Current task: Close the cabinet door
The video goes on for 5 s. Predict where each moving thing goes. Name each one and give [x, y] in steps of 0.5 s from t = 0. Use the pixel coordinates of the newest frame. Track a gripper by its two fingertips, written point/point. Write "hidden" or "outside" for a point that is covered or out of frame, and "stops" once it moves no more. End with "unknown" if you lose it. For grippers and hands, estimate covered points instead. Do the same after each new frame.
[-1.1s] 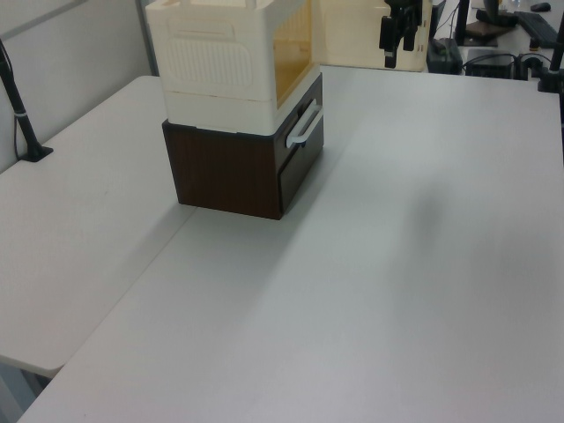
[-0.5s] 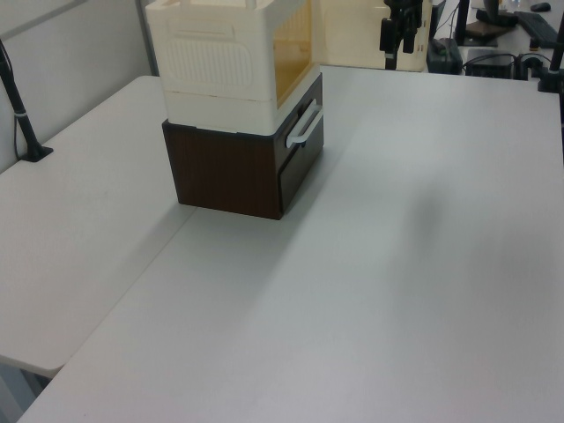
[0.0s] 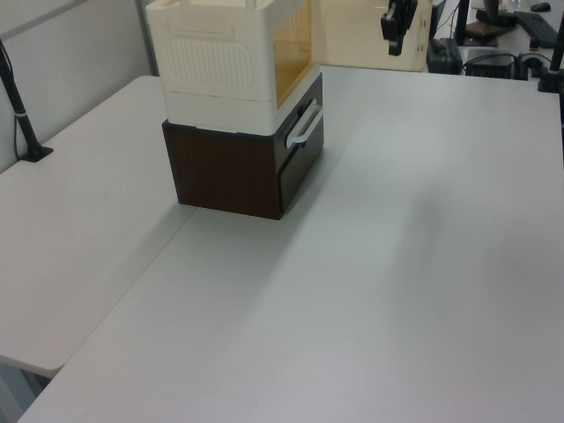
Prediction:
cream cabinet door with orange handle: [374, 33] [374, 33] [374, 33] [374, 33] [364, 37] [331, 50] [306, 52] [296, 52] stops
gripper: [396, 53]/[394, 54] [386, 5]/[386, 5] outside outside outside [356, 19]/[356, 19] [328, 21]/[328, 21] [308, 28]/[308, 28] [305, 22]/[304, 22] [345, 62]/[345, 62] [394, 73]/[394, 74]

